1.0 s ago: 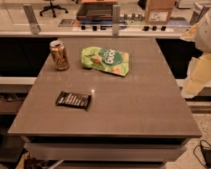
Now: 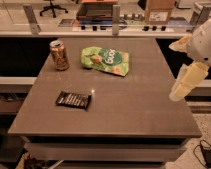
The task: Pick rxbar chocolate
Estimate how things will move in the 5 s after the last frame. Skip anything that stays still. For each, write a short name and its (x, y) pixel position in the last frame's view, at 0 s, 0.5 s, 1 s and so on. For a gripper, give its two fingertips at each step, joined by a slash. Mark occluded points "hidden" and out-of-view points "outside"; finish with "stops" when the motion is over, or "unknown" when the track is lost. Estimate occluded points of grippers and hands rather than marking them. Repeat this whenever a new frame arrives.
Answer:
robot gripper: (170, 47)/(172, 98) (158, 57)/(156, 105) (146, 66)/(139, 113) (132, 72)/(122, 120) (118, 76)/(107, 123) (108, 77)/(97, 124) (101, 78)/(89, 123) (92, 80)/(80, 123) (86, 83)/(74, 125) (81, 88)/(72, 119) (77, 93)/(71, 114)

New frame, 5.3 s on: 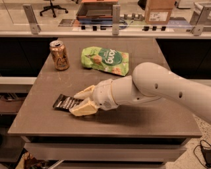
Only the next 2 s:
black chocolate RXBAR: (71, 104) (70, 103) (69, 98) (66, 85) (64, 73)
robot gripper: (75, 96)/(71, 111) (73, 95)/(70, 109) (73, 89)/(69, 104) (72, 77)/(67, 92) (70, 65)/(66, 80)

